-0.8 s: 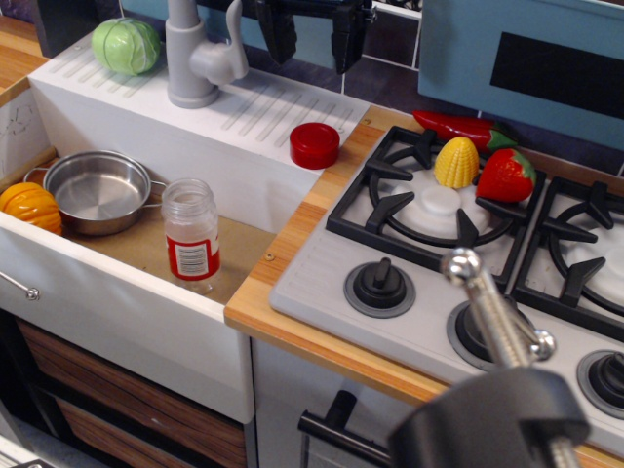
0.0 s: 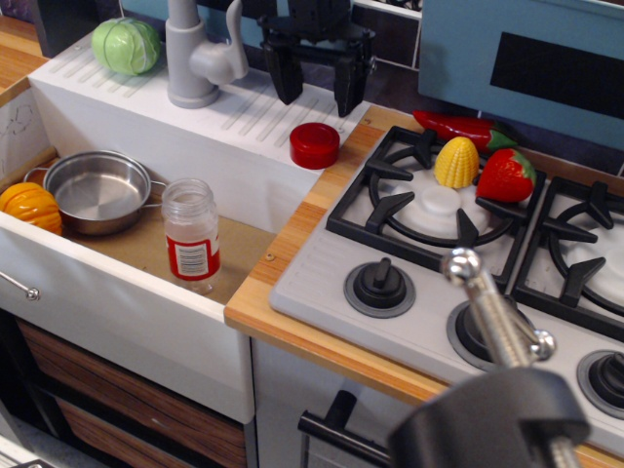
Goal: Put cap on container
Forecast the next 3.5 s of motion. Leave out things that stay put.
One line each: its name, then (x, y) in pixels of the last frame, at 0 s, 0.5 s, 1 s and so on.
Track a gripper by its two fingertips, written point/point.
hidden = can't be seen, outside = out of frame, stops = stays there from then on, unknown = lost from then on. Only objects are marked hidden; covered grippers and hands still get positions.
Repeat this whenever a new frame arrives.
red cap: (314, 145) (318, 145) (321, 145) (325, 145) (280, 128) (224, 114) (185, 137) (173, 165)
black gripper: (290, 103)/(344, 116) (292, 117)/(346, 132) (294, 131)/(347, 148) (297, 145)/(349, 164) (255, 130)/(301, 151) (203, 115)/(242, 137) (164, 137)/(203, 161) (151, 162)/(189, 189)

